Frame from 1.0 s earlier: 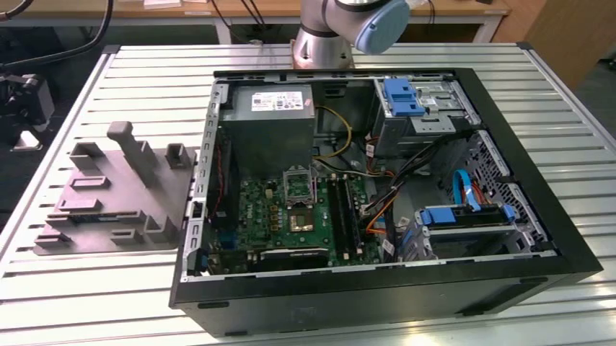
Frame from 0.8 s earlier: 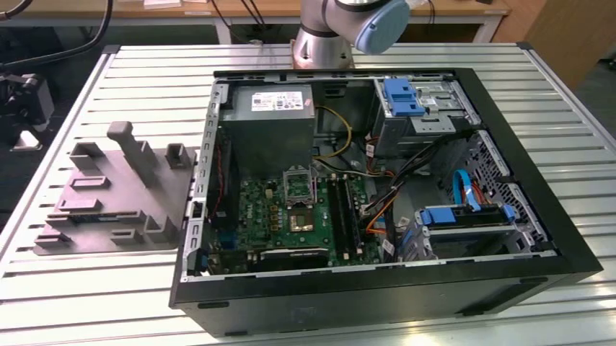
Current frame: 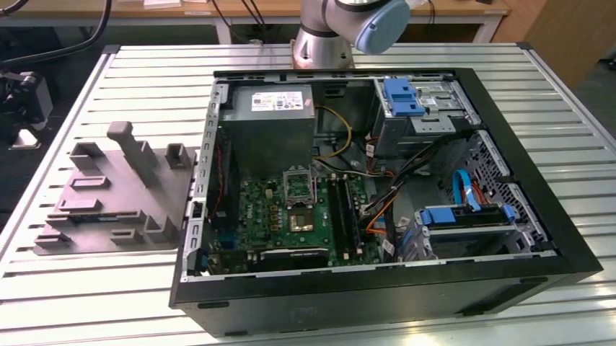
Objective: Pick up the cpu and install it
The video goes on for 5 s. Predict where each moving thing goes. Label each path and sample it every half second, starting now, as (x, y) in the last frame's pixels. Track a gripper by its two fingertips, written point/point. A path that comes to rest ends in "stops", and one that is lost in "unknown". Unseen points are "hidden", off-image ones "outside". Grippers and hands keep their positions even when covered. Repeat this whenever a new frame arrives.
silver CPU chip: (25, 139) (24, 138) (23, 138) (22, 137) (21, 136) (19, 135) (18, 134) (17, 132) (16, 131) stops
gripper: (51, 149)/(22, 151) (50, 148)/(21, 150) (49, 147)/(20, 149) (48, 146)/(19, 148) (47, 145)/(18, 147) (46, 145)/(17, 146) (45, 144)/(16, 145) (44, 143)/(15, 144) stops

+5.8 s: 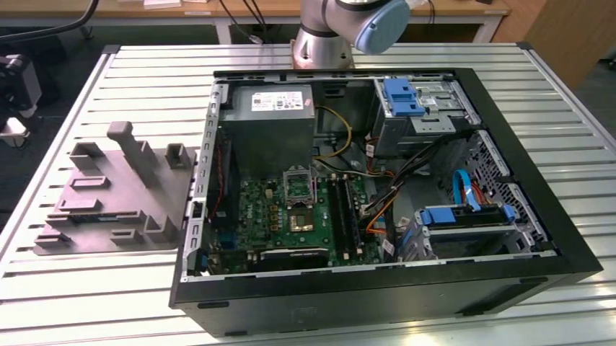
silver CPU chip: (12, 127) (11, 126) (10, 125) (9, 124) (8, 123) (7, 122) (5, 121) (4, 120) stops
gripper: (40, 138)/(11, 140) (39, 137)/(9, 139) (38, 136)/(8, 138) (37, 135)/(7, 137) (36, 134)/(6, 136) (35, 133)/(5, 135) (34, 132)/(4, 134) (33, 131)/(3, 133) stops

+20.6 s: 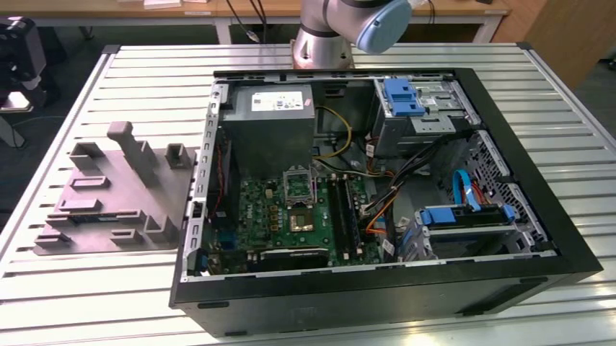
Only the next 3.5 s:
gripper: (43, 114)/(11, 115) (44, 113)/(12, 115) (45, 113)/(13, 115) (47, 113)/(15, 115) (52, 113)/(20, 115) stops

